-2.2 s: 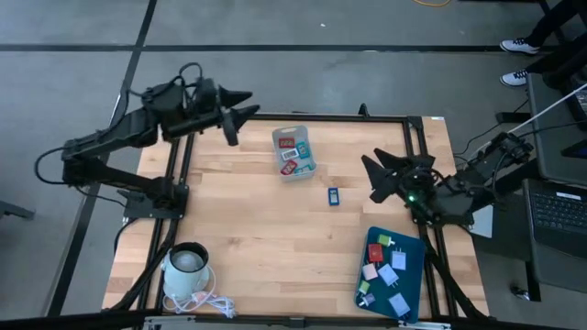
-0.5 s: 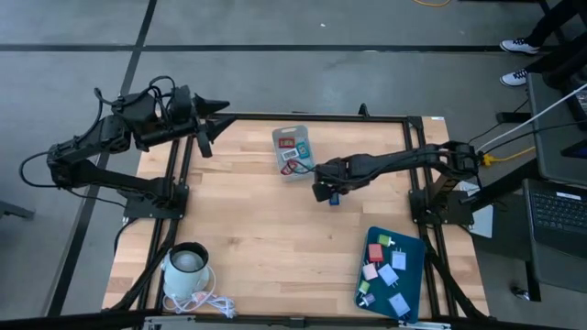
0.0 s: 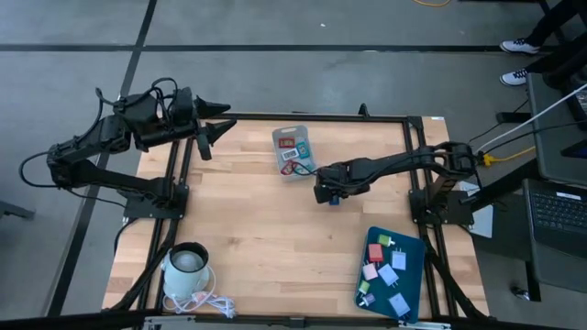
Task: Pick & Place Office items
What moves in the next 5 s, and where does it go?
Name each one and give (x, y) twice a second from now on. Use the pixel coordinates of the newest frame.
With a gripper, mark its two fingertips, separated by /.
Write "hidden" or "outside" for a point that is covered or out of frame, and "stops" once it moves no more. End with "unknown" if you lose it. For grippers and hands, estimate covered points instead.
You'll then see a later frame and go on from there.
small blue box: (334, 196) (336, 196) (329, 198) (315, 186) (299, 165) (295, 157) stops
robot's left gripper: (230, 107)/(236, 120) (230, 107)/(236, 121) (230, 109)/(235, 123) (221, 105)/(226, 119) (220, 104)/(225, 118) (221, 103)/(226, 117) (223, 103)/(229, 117) (229, 105)/(235, 119) (231, 104)/(237, 118) (174, 80)/(178, 92) (138, 81)/(134, 90)
robot's right gripper: (328, 196)/(344, 192) (331, 199)/(346, 196) (333, 200)/(340, 199) (303, 199)/(309, 198) (283, 163)/(288, 162) (290, 155)/(296, 154) (292, 150)/(302, 148) (290, 150)/(301, 148) (272, 152)/(281, 150) (305, 129)/(306, 117) (385, 154)/(372, 140)

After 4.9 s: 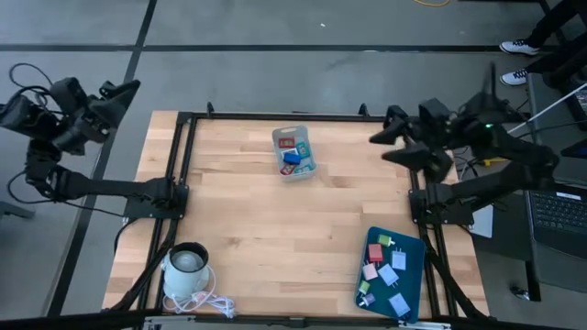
robot's left gripper: (142, 82)/(138, 90) (151, 120)/(146, 135) (216, 151)/(214, 162) (232, 165)/(231, 175) (234, 172)/(233, 182) (233, 173)/(232, 183) (233, 170)/(232, 179) (231, 162)/(232, 171) stops
robot's right gripper: (376, 152)/(365, 137) (416, 185)/(402, 163) (389, 202)/(378, 186) (373, 207)/(366, 194) (370, 210)/(363, 196) (373, 210)/(366, 197) (388, 202)/(379, 188) stops

